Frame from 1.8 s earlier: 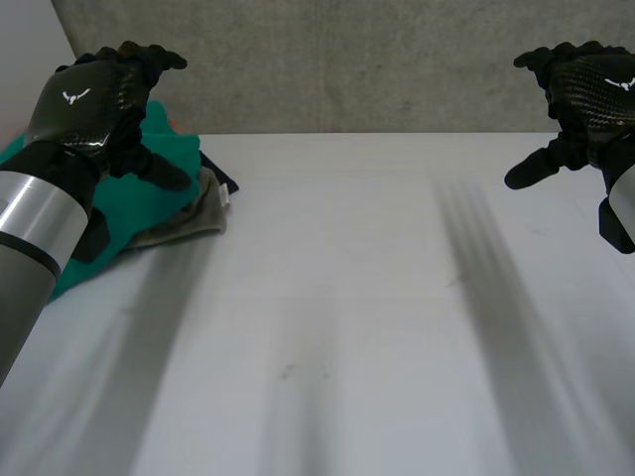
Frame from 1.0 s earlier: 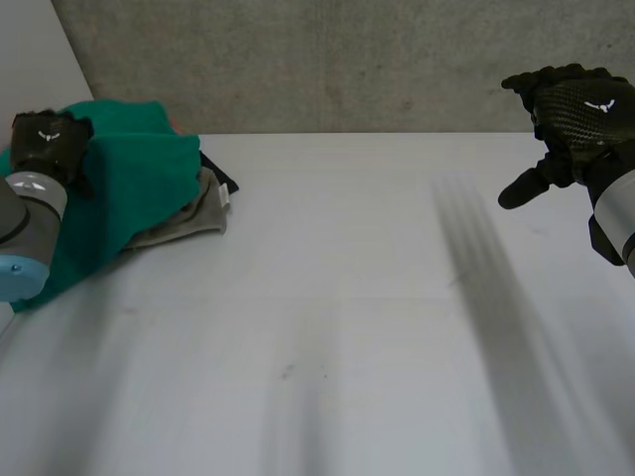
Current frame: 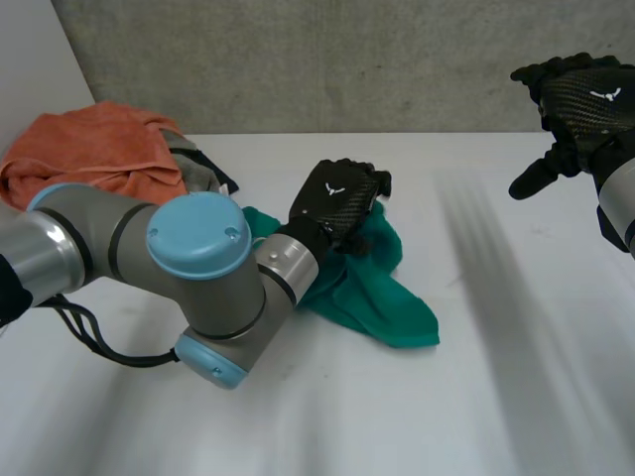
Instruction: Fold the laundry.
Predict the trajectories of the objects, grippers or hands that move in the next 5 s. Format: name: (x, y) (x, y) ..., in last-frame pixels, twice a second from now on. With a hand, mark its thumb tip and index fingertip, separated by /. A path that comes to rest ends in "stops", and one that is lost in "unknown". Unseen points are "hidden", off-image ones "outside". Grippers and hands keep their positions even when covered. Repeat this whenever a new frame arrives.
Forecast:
green towel: (342, 273) (339, 273) (335, 274) (339, 271) (366, 219) (357, 61) (366, 169) (370, 244) (369, 251) (380, 187) (392, 129)
left robot hand: (369, 250)/(386, 190) (327, 260)/(343, 208) (285, 270)/(300, 227) (243, 269)/(259, 232) (196, 184)/(218, 155) (177, 18)/(185, 0) (219, 159)/(236, 120) (243, 253)/(267, 201) (215, 230)/(239, 186) (188, 134)/(206, 109) (198, 94)/(211, 73)
right robot hand: (513, 193)/(513, 76) (478, 238)/(468, 148) (443, 283)/(424, 220) (442, 309)/(413, 265) (560, 224)/(529, 174) (579, 77)/(580, 30) (532, 212)/(517, 162) (498, 296)/(473, 246) (553, 238)/(532, 190) (633, 128)/(624, 86) (604, 118)/(597, 83)

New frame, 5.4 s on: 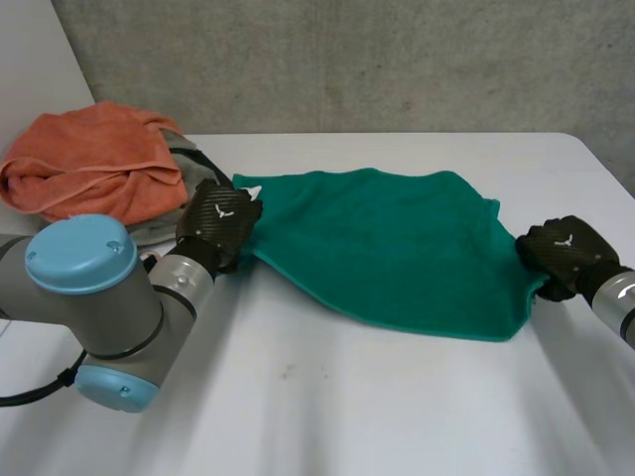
green towel: (392, 249) (388, 250) (384, 253) (384, 253) (392, 307) (407, 181) (408, 133) (398, 276) (403, 286) (407, 271) (429, 274)
left robot hand: (236, 267)/(257, 220) (223, 286)/(247, 233) (210, 323)/(234, 270) (243, 329)/(260, 266) (184, 413)/(224, 359) (210, 117)/(227, 71) (189, 166)/(206, 129) (211, 313)/(237, 273) (229, 263)/(248, 219) (241, 250)/(263, 184) (231, 260)/(255, 181)
right robot hand: (542, 294)/(520, 250) (558, 301)/(535, 259) (607, 292)/(598, 263) (605, 298)/(597, 271) (633, 355)/(633, 322) (633, 124)/(633, 84) (628, 143)/(616, 104) (619, 291)/(588, 247) (609, 287)/(579, 237) (578, 302)/(552, 233) (591, 276)/(575, 239)

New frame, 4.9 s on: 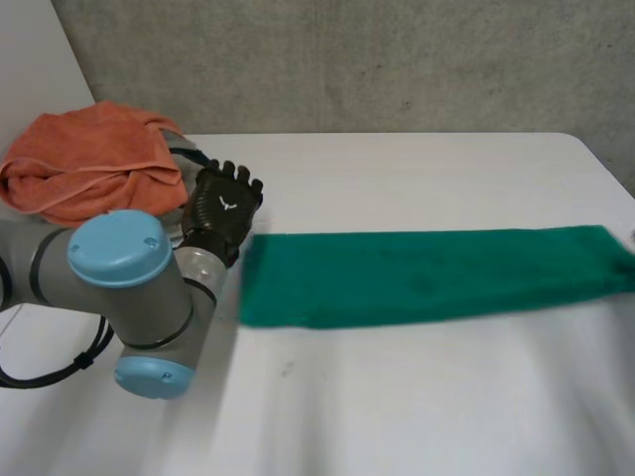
green towel: (435, 275) (407, 274) (378, 288) (369, 288) (362, 293) (363, 298) (366, 290) (370, 277) (374, 263) (481, 224) (590, 204)
left robot hand: (234, 260)/(258, 184) (217, 259)/(243, 169) (245, 269)/(276, 176) (243, 265)/(273, 170) (298, 263)/(326, 167) (328, 319)/(349, 230) (331, 342)/(361, 255) (345, 318)/(397, 227) (359, 294)/(432, 200) (374, 280)/(453, 178) (390, 272)/(470, 163)
right robot hand: (633, 283)/(627, 248) (413, 248)/(369, 201) (476, 339)/(434, 261) (417, 298)/(371, 246) (398, 309)/(369, 234) (414, 319)/(390, 236) (408, 323)/(384, 254) (416, 296)/(400, 241) (424, 268)/(416, 228) (524, 229)/(528, 195) (627, 223)/(633, 193)

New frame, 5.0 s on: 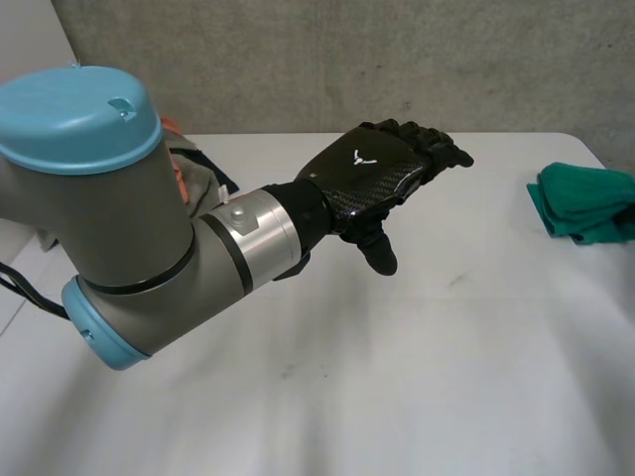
orange towel: (96, 165) (96, 165) (98, 166) (203, 209) (307, 253) (391, 287) (392, 286) (416, 285) (422, 279) (402, 254) (386, 258)
left robot hand: (390, 272)/(470, 163) (309, 189)/(346, 79) (100, 190)/(112, 144) (179, 255)/(199, 189) (258, 319)/(286, 234) (325, 362)/(357, 270) (342, 321)/(360, 265) (338, 344)/(361, 264) (354, 307)/(369, 245) (324, 233)/(336, 192) (272, 228)/(286, 157)
right robot hand: (627, 223)/(633, 193) outside (505, 316)/(451, 239) (504, 324)/(458, 249) (503, 332)/(464, 260) (502, 328)/(470, 262) (499, 276)/(475, 232) (516, 222)/(496, 186) (518, 205)/(499, 170) (511, 200)/(492, 162) (502, 228)/(484, 190)

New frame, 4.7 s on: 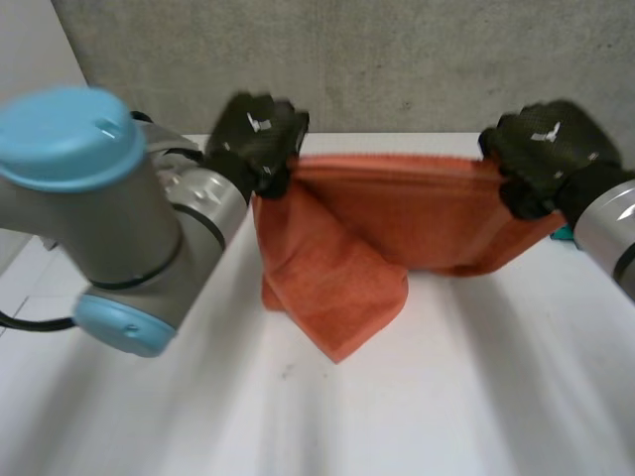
orange towel: (382, 233) (389, 275) (398, 264) (411, 247) (411, 232) (383, 145) (361, 171) (357, 239) (357, 249) (360, 246) (367, 235)
left robot hand: (281, 190)/(297, 154) (266, 253)/(279, 159) (281, 295)/(288, 231) (285, 276)/(290, 242) (233, 198)/(237, 171) (175, 65)/(182, 53) (196, 156)/(210, 127) (204, 291)/(224, 236) (187, 323)/(206, 268) (169, 310)/(185, 262) (141, 251)/(155, 207)
right robot hand: (507, 200)/(487, 159) (498, 246)/(481, 210) (514, 216)/(500, 179) (540, 188)/(526, 147) (591, 161)/(569, 119) (603, 60)/(588, 44) (549, 148)/(534, 122) (532, 266)/(515, 224) (541, 281)/(526, 240) (557, 270)/(538, 229) (591, 238)/(567, 194)

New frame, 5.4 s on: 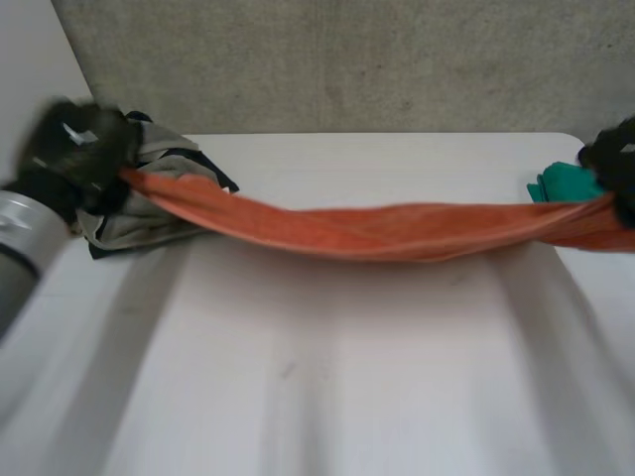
orange towel: (372, 226) (394, 150) (427, 48) (377, 232) (388, 275) (393, 287) (396, 278) (422, 279) (417, 284) (373, 285) (372, 286)
left robot hand: (118, 203)/(132, 164) (111, 128)/(123, 90) (151, 55)/(159, 20) (190, 276)/(205, 233) (183, 281)/(202, 240) (188, 281)/(208, 228) (201, 277)/(220, 203) (199, 277)/(217, 193) (188, 281)/(207, 194) (209, 278)/(231, 186) (247, 267)/(274, 173)
right robot hand: (619, 213)/(589, 167) (633, 121)/(628, 78) (633, 35)/(633, 0) (565, 281)/(543, 246) (589, 278)/(561, 244) (595, 286)/(565, 242) (590, 301)/(558, 240) (611, 300)/(595, 246) (493, 298)/(490, 258) (356, 320)/(336, 266) (469, 338)/(432, 267)

